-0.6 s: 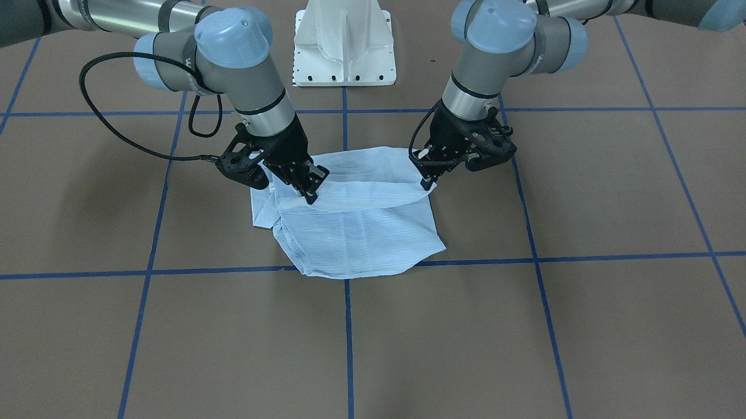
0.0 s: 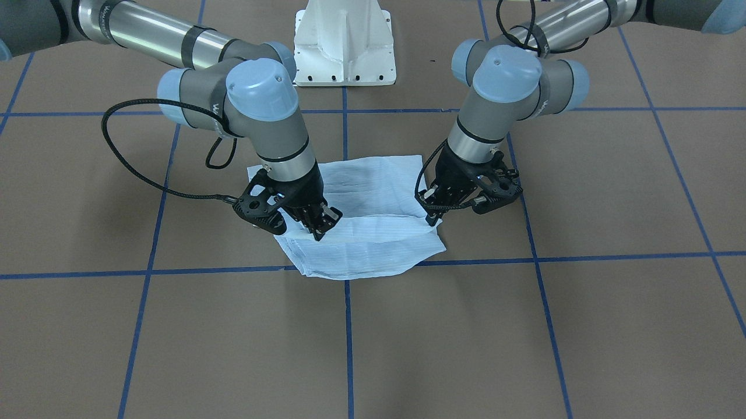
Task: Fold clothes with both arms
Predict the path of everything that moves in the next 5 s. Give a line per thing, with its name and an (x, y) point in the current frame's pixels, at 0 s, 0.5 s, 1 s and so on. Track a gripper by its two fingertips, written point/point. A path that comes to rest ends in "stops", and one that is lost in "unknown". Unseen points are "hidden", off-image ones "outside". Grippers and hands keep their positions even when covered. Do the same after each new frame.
robot's left gripper: (431, 223)/(431, 223) (434, 236)/(433, 236) (434, 235)/(426, 238) (464, 234)/(431, 248) (536, 237)/(497, 244) (671, 236)/(619, 235) outside/(735, 195) outside outside outside outside
robot's right gripper: (319, 236)/(319, 236) (323, 251)/(323, 251) (327, 256)/(322, 254) (316, 277)/(280, 261) (205, 296)/(159, 287) (30, 281)/outside outside outside outside outside outside

